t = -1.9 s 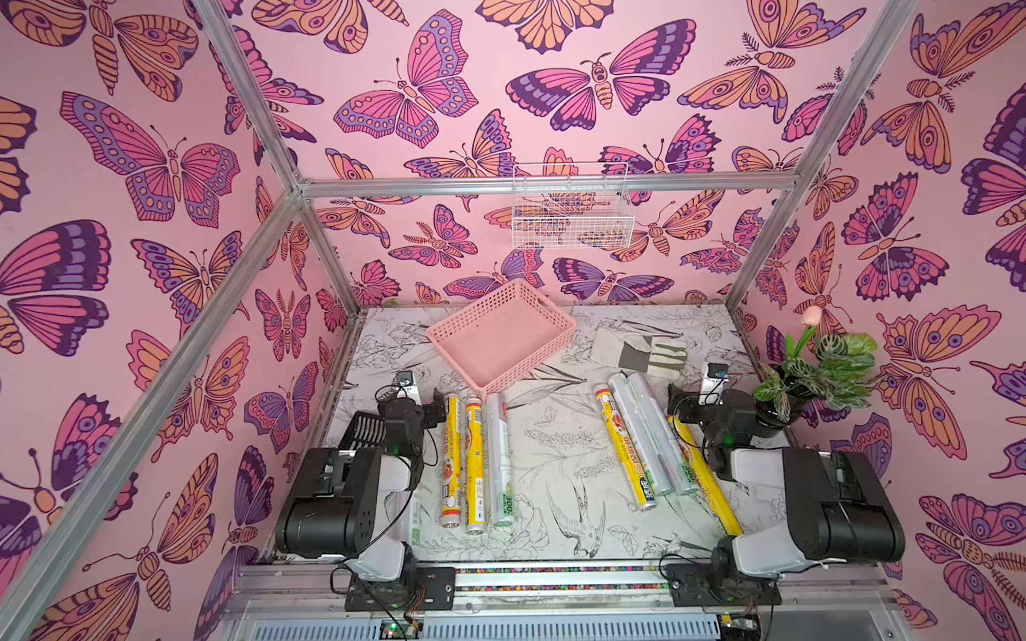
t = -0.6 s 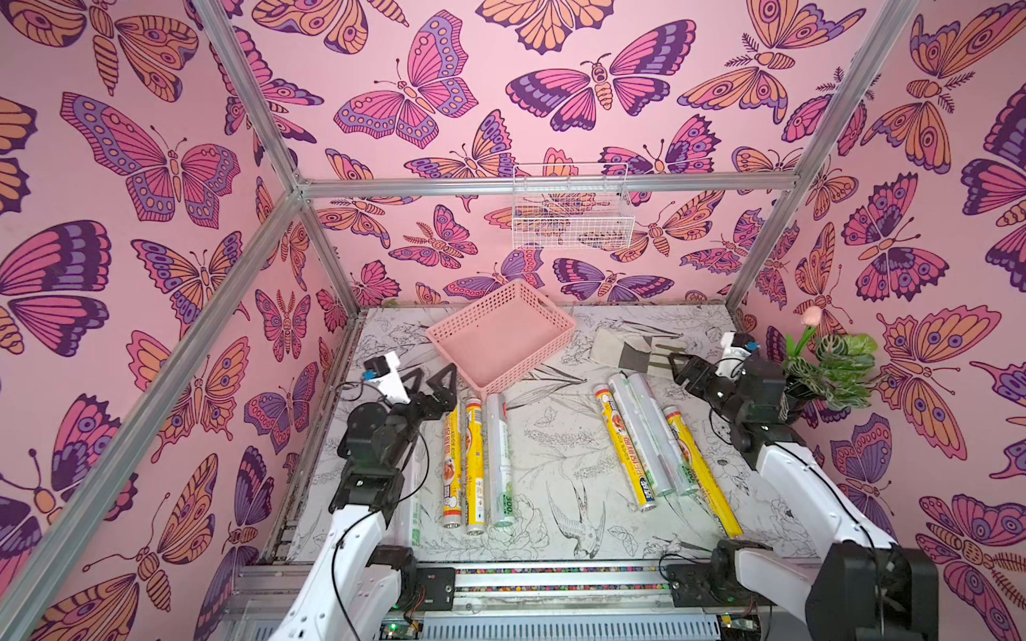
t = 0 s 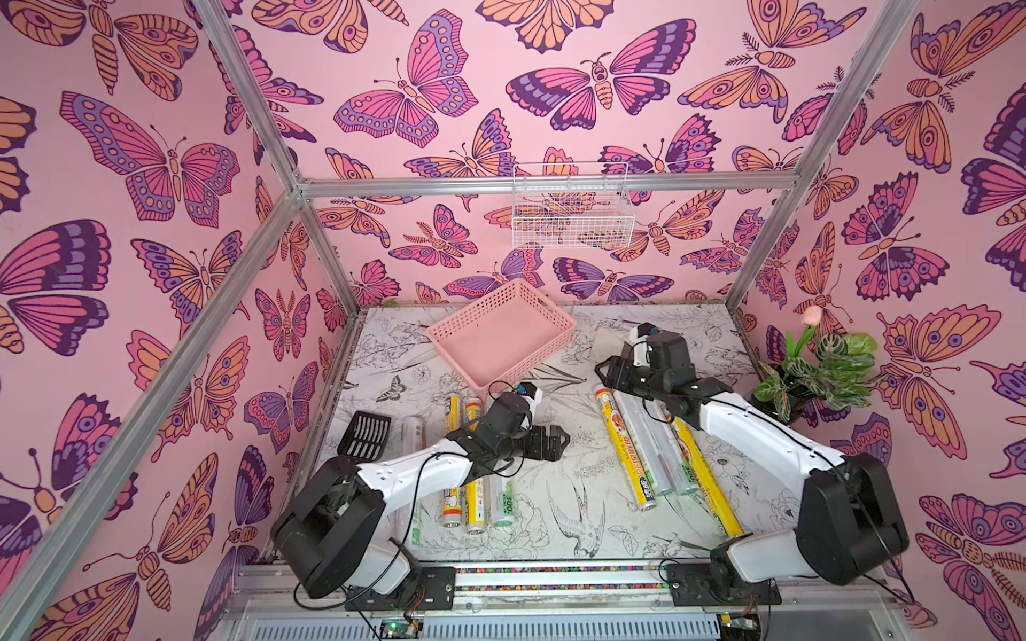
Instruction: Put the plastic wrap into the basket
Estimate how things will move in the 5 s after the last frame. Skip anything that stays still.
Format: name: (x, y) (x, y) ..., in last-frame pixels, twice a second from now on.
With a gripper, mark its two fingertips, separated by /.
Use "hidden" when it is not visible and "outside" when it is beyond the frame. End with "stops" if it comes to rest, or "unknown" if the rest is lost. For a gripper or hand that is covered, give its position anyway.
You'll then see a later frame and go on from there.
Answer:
pink plastic basket: (500, 335) (500, 335) (497, 337) (495, 337) (502, 340) (513, 359) (512, 359) (510, 359) (530, 350) (542, 370) (545, 412)
white and green plastic wrap roll: (499, 458) (489, 458) (476, 462) (470, 463) stops
yellow labelled plastic wrap roll: (475, 465) (468, 465) (458, 468) (451, 468) (443, 466) stops
yellow and red plastic wrap roll: (452, 460) (449, 460) (440, 460) (433, 462) (425, 463) stops
left gripper: (569, 437)/(545, 426) (545, 450)/(537, 428) (531, 448)/(523, 425) (526, 450)/(516, 426) (519, 455)/(510, 431) (515, 455)/(503, 431) (512, 452)/(501, 428) (509, 446)/(498, 422) (507, 444)/(496, 420) (505, 443)/(493, 419) (510, 441)/(502, 417)
right gripper: (601, 381)/(601, 361) (550, 370)/(561, 351) (523, 358)/(536, 342) (527, 359)/(537, 345) (556, 348)/(564, 337) (582, 335)/(590, 327) (554, 364)/(564, 364) (537, 384)/(548, 387) (561, 372)/(571, 375) (581, 382)/(592, 383) (590, 417)/(601, 415)

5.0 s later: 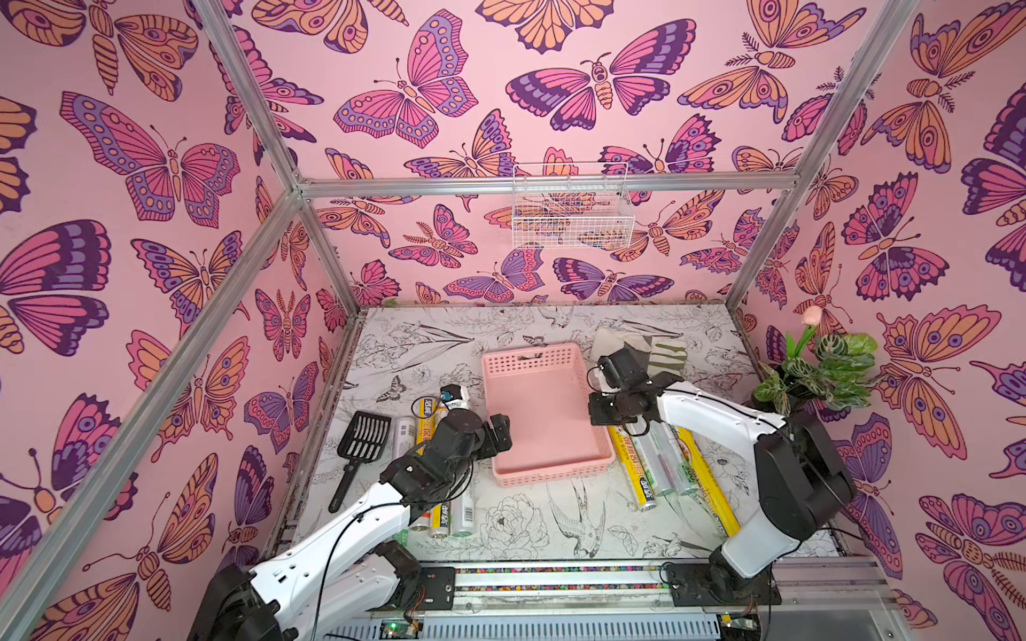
pink plastic basket: (545, 412) (545, 439) (545, 439) (545, 439) (545, 439) (545, 439) (546, 439) (552, 438) (555, 437) (554, 437) (546, 436)
white and green plastic wrap roll: (402, 478) (402, 478) (402, 478) (402, 478) (402, 478) (407, 475) (413, 475) (419, 475) (422, 458) (428, 437) (440, 425)
white and green plastic wrap roll: (462, 465) (462, 465) (462, 465) (462, 465) (462, 465) (467, 465) (472, 466) (484, 464) (491, 463) (490, 463) (480, 465)
yellow labelled plastic wrap roll: (441, 466) (441, 466) (441, 466) (441, 466) (441, 466) (447, 465) (454, 464) (464, 460) (470, 458) (469, 458) (461, 460)
yellow and red plastic wrap roll: (423, 463) (423, 463) (423, 463) (423, 463) (423, 463) (428, 462) (435, 460) stops
left gripper: (510, 441)/(502, 417) (519, 442)/(511, 417) (489, 444)/(481, 418) (433, 458)/(409, 444) (424, 467)/(396, 459) (425, 463)/(395, 461) (427, 458)/(398, 462) (430, 456)/(403, 465) (430, 441)/(407, 448) (434, 420)/(413, 425) (446, 407)/(426, 414)
right gripper: (590, 417)/(601, 415) (592, 444)/(603, 442) (604, 447)/(604, 423) (540, 450)/(523, 431) (482, 459)/(467, 444) (463, 463)/(448, 451) (461, 464)/(447, 453) (472, 458)/(457, 445) (499, 451)/(485, 437) (511, 452)/(497, 438) (495, 456)/(480, 446)

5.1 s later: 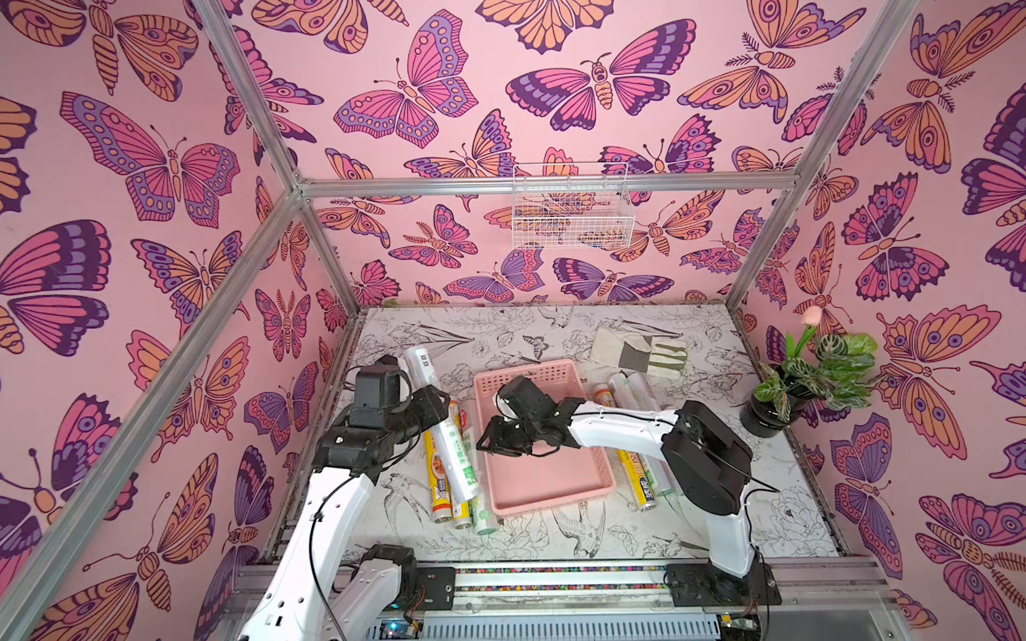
white and green plastic wrap roll: (444, 423) (471, 409) (531, 410) (569, 421) (576, 429) (578, 434) stops
yellow labelled plastic wrap roll: (457, 462) (441, 463) stops
yellow and red plastic wrap roll: (434, 457) (418, 460) stops
left gripper: (449, 404)/(430, 412) (476, 385)/(459, 397) (537, 388)/(518, 399) (572, 401)/(555, 412) (579, 409)/(562, 419) (582, 413)/(563, 423) (584, 413)/(563, 424) (575, 417)/(553, 426) (511, 443)/(490, 437) (476, 463)/(452, 456) (471, 470)/(443, 471)
right gripper: (492, 455)/(476, 445) (545, 415)/(534, 397) (593, 407)/(585, 383) (596, 417)/(593, 393) (596, 421)/(595, 397) (592, 423)/(593, 399) (591, 423)/(592, 400) (587, 423)/(587, 401) (550, 423)/(540, 402) (527, 427)/(512, 409) (517, 432)/(503, 418)

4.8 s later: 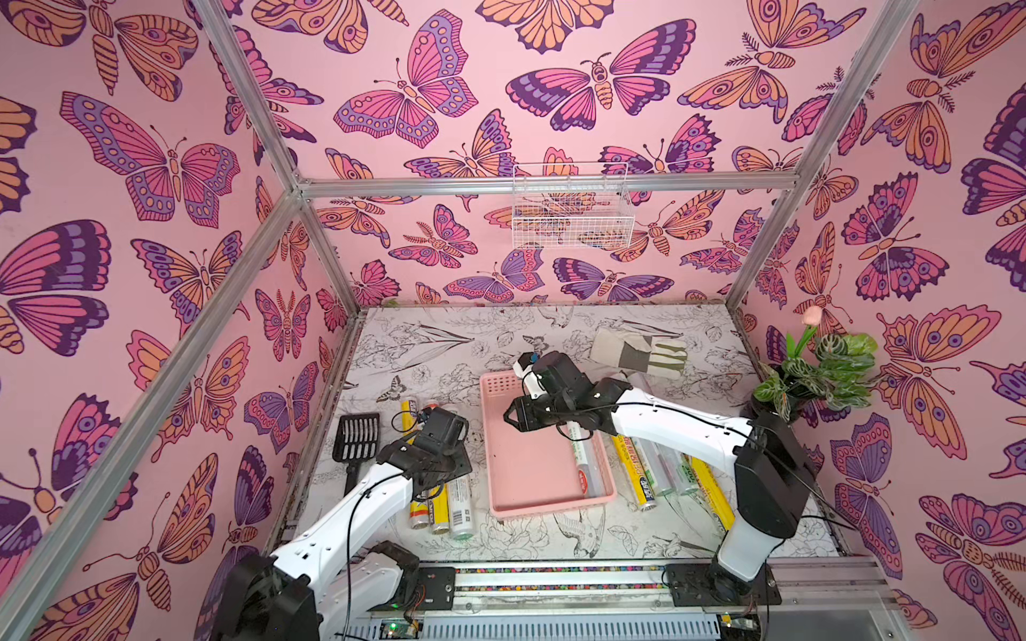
white and green plastic wrap roll: (457, 470) (457, 470) (458, 468) (459, 464) (462, 450) (483, 421) (529, 417) (547, 425) (552, 432) (555, 438) (560, 440)
left gripper: (470, 470)/(443, 470) (473, 470)/(443, 474) (473, 470)/(446, 474) (473, 467)/(448, 471) (475, 455)/(451, 460) (495, 426)/(473, 429) (542, 418)/(519, 423) (559, 421)/(537, 428) (565, 428)/(542, 435) (568, 434)/(545, 441) (571, 436)/(549, 443)
right gripper: (518, 431)/(503, 415) (516, 434)/(502, 421) (516, 436)/(502, 424) (517, 437)/(503, 424) (524, 436)/(509, 420) (547, 429)/(534, 407) (572, 425)/(562, 401) (583, 425)/(575, 401) stops

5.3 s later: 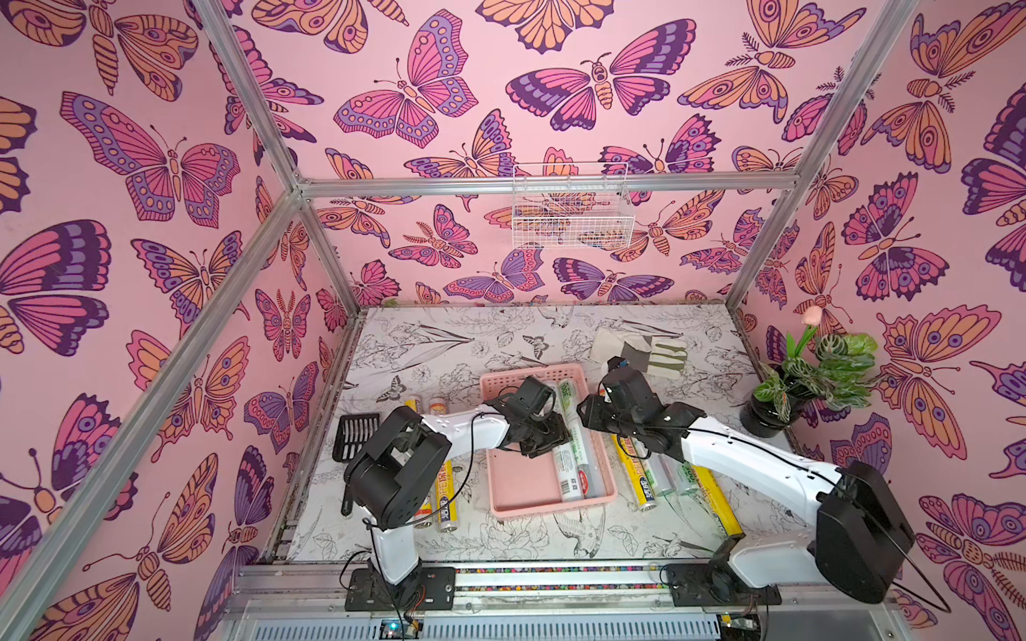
yellow labelled plastic wrap roll: (625, 447) (625, 447) (625, 447) (625, 447) (624, 447) (620, 447) (619, 448) (626, 434) (598, 421) (551, 421) (540, 435)
left gripper: (572, 437)/(551, 444) (574, 433)/(550, 440) (580, 427)/(559, 422) (600, 428)/(585, 406) (601, 431)/(588, 407) (599, 431)/(588, 407) (598, 433)/(587, 409) (596, 431)/(585, 408) (567, 435)/(558, 410) (527, 443)/(522, 416) (525, 446)/(519, 420)
right gripper: (583, 426)/(579, 404) (604, 424)/(600, 400) (624, 433)/(623, 410) (621, 448)/(626, 423) (614, 444)/(630, 428) (609, 443)/(631, 436) (606, 445)/(628, 441) (614, 436)/(635, 432) (587, 424)/(608, 421) (540, 420)/(561, 418) (531, 432)/(551, 430)

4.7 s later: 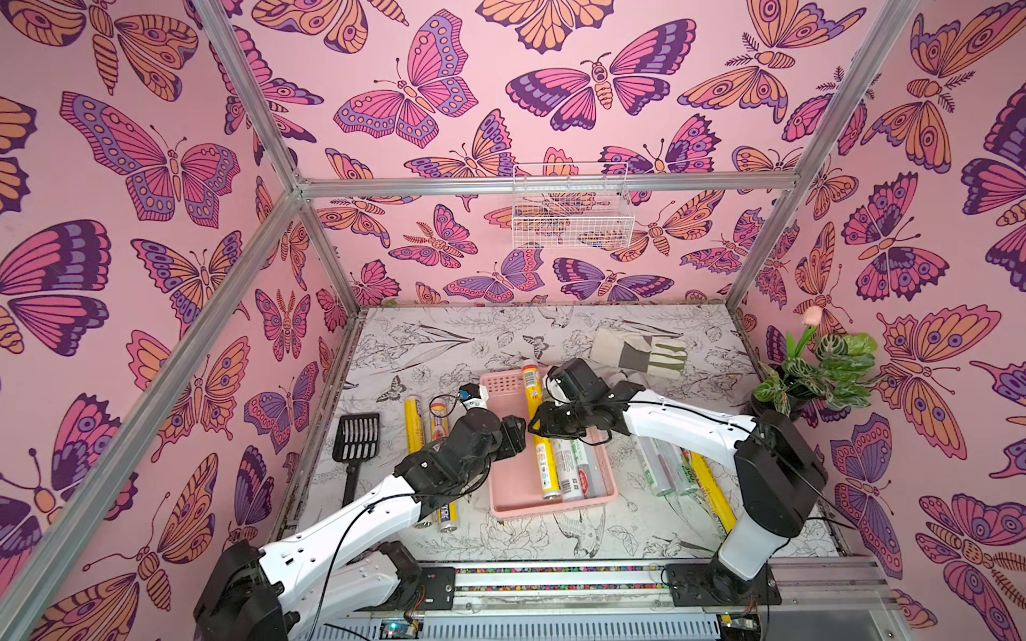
yellow labelled plastic wrap roll: (540, 431) (539, 437) (540, 440) (545, 440) (546, 440) (530, 444) (512, 446) stops
left gripper: (523, 445)/(518, 418) (526, 447)/(520, 421) (531, 446)/(523, 420) (537, 443)/(528, 418) (540, 442)/(531, 417) (543, 442)/(528, 426) (549, 445)/(525, 441) (548, 451)/(521, 451) (547, 452)/(519, 452) (557, 441)/(535, 432) (578, 428)/(565, 405)
right gripper: (531, 428)/(551, 426) (531, 435)/(550, 433) (532, 439)/(551, 437) (535, 439)/(556, 437) (538, 437)/(561, 435) (556, 433)/(571, 418) (614, 425)/(624, 401) (648, 430)/(662, 409) (642, 435)/(661, 422) (633, 430)/(656, 423) (626, 429)/(651, 424)

